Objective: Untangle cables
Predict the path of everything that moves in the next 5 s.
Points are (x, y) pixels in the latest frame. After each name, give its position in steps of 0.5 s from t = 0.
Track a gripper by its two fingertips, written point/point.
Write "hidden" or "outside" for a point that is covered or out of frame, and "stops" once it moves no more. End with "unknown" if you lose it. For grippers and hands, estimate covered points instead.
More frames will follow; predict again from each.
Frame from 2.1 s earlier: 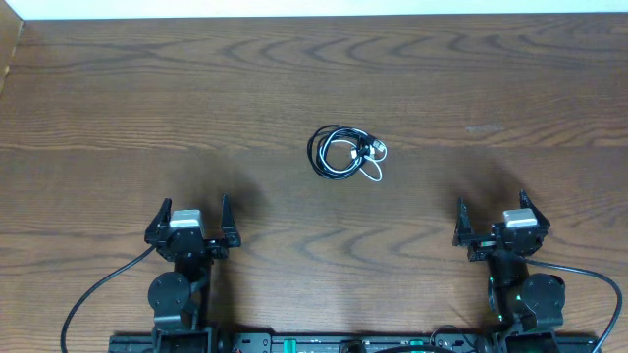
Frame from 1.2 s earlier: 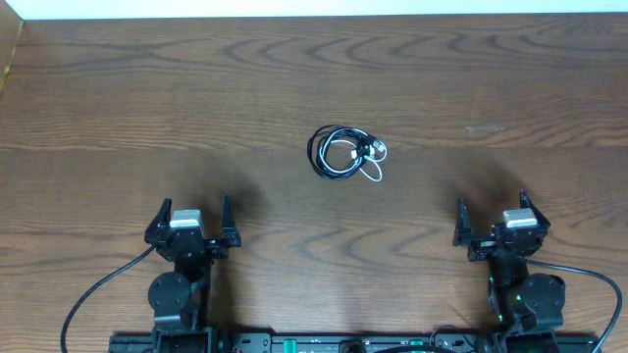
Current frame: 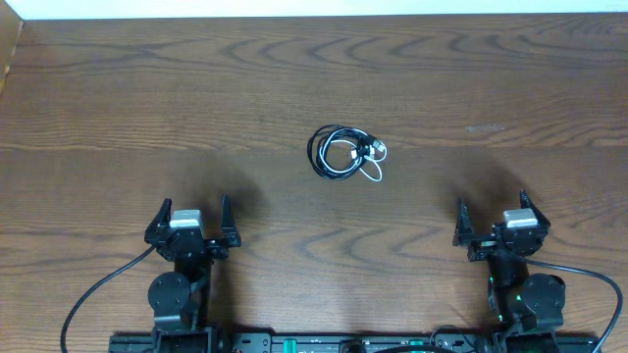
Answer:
white cable: (353, 155) (353, 155) (353, 155) (353, 155) (353, 155) (353, 155) (353, 155) (360, 175) (363, 175) (365, 175) (367, 177)
black cable: (339, 152) (339, 152) (339, 152) (339, 152) (339, 152) (339, 152) (339, 152) (352, 164) (357, 163) (362, 163) (363, 164)
black cable: (337, 151) (337, 151) (337, 151) (337, 151) (337, 151) (337, 151) (337, 151) (348, 162) stops
robot's left gripper: (171, 200)/(224, 198) (176, 206)/(227, 201) (178, 193)/(227, 186) (187, 191)/(236, 184) (191, 147)/(239, 140) (255, 130)/(300, 131) (303, 154)/(338, 158) (324, 166)/(327, 166) (342, 122)/(345, 122) (355, 136)/(357, 136) (372, 134)/(374, 134)
robot's right gripper: (460, 200)/(516, 193) (463, 200)/(518, 197) (460, 184)/(515, 181) (448, 172)/(499, 166) (442, 170)/(493, 164) (442, 170)/(492, 164) (442, 170)/(492, 164) (442, 170)/(492, 165) (431, 157)/(479, 148) (409, 133)/(432, 129) (380, 152)/(401, 144)

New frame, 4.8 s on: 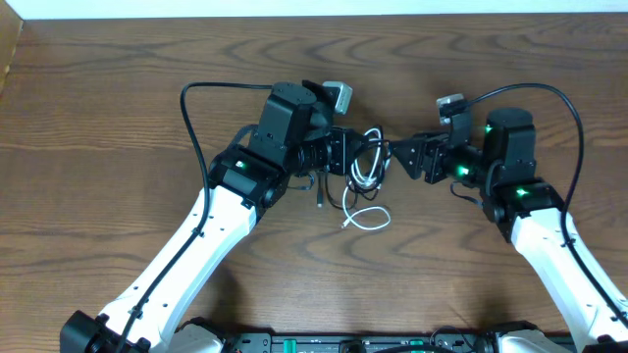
white cable: (366, 179) (370, 173) (374, 167) (378, 161) (375, 165) (373, 169) (371, 178) (430, 176) stops
black cable: (361, 168) (365, 157) (370, 154) (378, 160) (359, 167) (341, 174) (330, 182) (388, 173) stops
black cable: (350, 170) (347, 157) (340, 154) (331, 166) (322, 171) (312, 176) (309, 182) (343, 180) (348, 182) stops
robot's left gripper: (364, 141)/(366, 141) (377, 141)/(379, 141) (309, 146)/(311, 146) (289, 147)/(291, 146) (329, 140)/(330, 140) (370, 128)/(372, 129) (396, 142)/(396, 143) (330, 132)/(344, 134) (340, 167)/(364, 166) (372, 186)/(396, 176) (378, 175)/(394, 161)
robot's right gripper: (390, 145)/(411, 139) (401, 144)/(401, 144) (448, 167)/(448, 167) (515, 183)/(515, 183) (427, 153)/(459, 156) (382, 163)/(413, 148) (379, 135)/(386, 129) (451, 156)/(451, 156) stops

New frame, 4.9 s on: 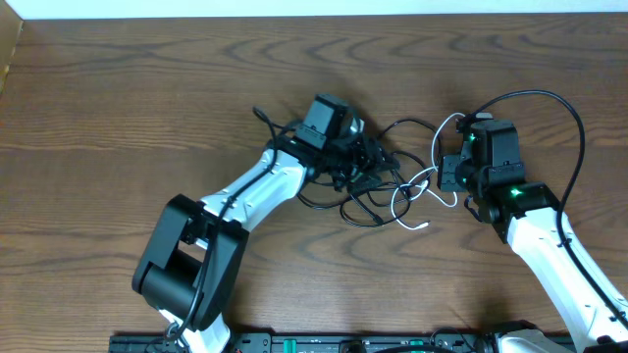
white cable: (432, 177) (432, 177) (429, 179) (446, 145) (478, 150) (510, 154) (495, 156) (471, 156) (420, 151) (400, 157) (395, 158)
black cable: (391, 174) (391, 174) (389, 174) (361, 151) (350, 168) (339, 185) (331, 183) (325, 181) stops
black cable: (348, 184) (350, 184) (347, 185) (290, 141) (270, 157) (249, 174) (263, 175) (274, 177) stops
robot's left gripper: (382, 179)/(399, 165) (385, 189)/(405, 178) (366, 185)/(368, 184) (243, 118)/(245, 117) (223, 133)/(225, 132) (177, 148)/(179, 147) (279, 116)/(281, 116) (279, 144)/(280, 144) (279, 163)/(281, 163) stops
robot's right gripper: (450, 159)/(450, 159) (450, 159)/(450, 159) (453, 165)/(453, 165) (525, 161)/(525, 161) (592, 89)/(592, 89) outside (570, 132)/(570, 132) (562, 127)/(589, 140) (453, 156)/(493, 165) (424, 160)/(454, 162) (402, 156)/(420, 157)

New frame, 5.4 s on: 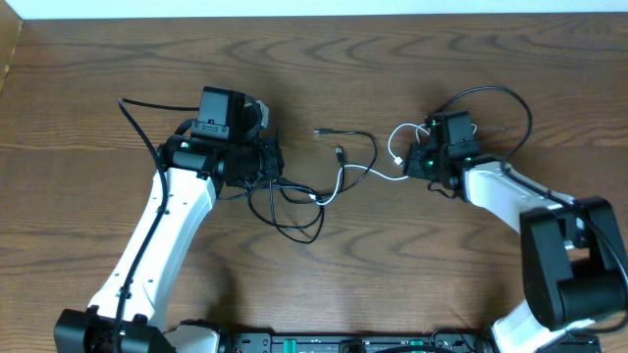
white cable: (397, 157) (520, 143) (556, 157) (592, 171) (599, 171) stops
black cable: (325, 183) (349, 174) (349, 174) (349, 174) (347, 172) (344, 169) (341, 166) (357, 165) (410, 153) (475, 135) (541, 118)
black cable: (276, 180) (303, 175) (303, 175) (303, 175) (301, 169) (302, 158) (310, 153) (307, 165) (301, 167) (290, 169) (279, 172)
robot's left gripper: (279, 163)/(281, 163) (279, 163)/(281, 163) (279, 163)/(281, 163) (279, 163)/(281, 163) (279, 164)/(281, 164) (334, 92)/(335, 93) (340, 111)/(341, 111) (314, 138)/(315, 138) (247, 155)/(249, 154) (218, 151)/(220, 151) (257, 147)/(258, 146)
robot's right gripper: (414, 159)/(414, 159) (571, 122)/(571, 122) outside outside (602, 110)/(626, 134) (455, 120)/(489, 126) (386, 142)/(416, 142) (383, 154)/(383, 154) (524, 85)/(524, 85) outside (617, 79)/(617, 79)

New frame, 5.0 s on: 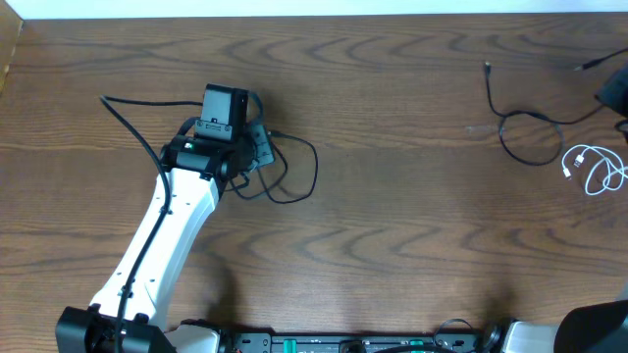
black cable: (541, 118) (478, 109) (420, 127) (435, 163) (436, 164) (436, 164) (436, 164) (436, 164) (441, 165) stops
black cable: (279, 172) (289, 179) (289, 180) (291, 178) stops
robot's left gripper: (257, 147)/(258, 146) (297, 147)/(299, 147) (295, 148)/(302, 147) (291, 152)/(331, 155) (318, 131)/(357, 149) (331, 138)/(368, 154) (341, 138)/(379, 151) (365, 166)/(397, 179) (385, 173)/(386, 174) (404, 155)/(406, 155) (405, 157)/(407, 158)
robot's right gripper: (617, 79)/(617, 79) (499, 89)/(499, 89) (452, 84)/(457, 85) (483, 118)/(513, 129) (478, 139)/(507, 150) (477, 139)/(507, 150) (477, 139)/(507, 150) (477, 139)/(507, 150) (477, 139)/(507, 149) (438, 154)/(459, 154) (418, 160)/(433, 157)

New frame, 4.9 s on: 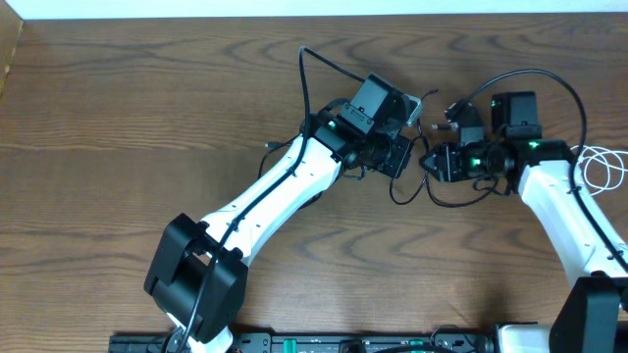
black cable: (442, 160) (442, 160) (442, 160) (444, 162) (444, 161) (443, 161) (440, 163) (429, 165) (402, 156) (422, 163) (434, 167)
robot's left gripper: (405, 157)/(407, 158) (405, 157)/(407, 158) (405, 157)/(407, 158) (409, 160)/(410, 161) (409, 160)/(410, 161) (409, 160)/(410, 161) (409, 160)/(410, 161) (385, 151)/(387, 152) (358, 142)/(359, 142) (399, 158)/(401, 158) (405, 161)/(406, 161)
robot's right gripper: (420, 161)/(436, 159) (424, 154)/(433, 153) (424, 153)/(432, 152) (425, 153)/(433, 152) (428, 153)/(432, 152) (428, 154)/(433, 153) (424, 155)/(427, 154) (428, 174)/(428, 174) (426, 165)/(436, 165) (414, 158)/(424, 157) (420, 155)/(420, 155)

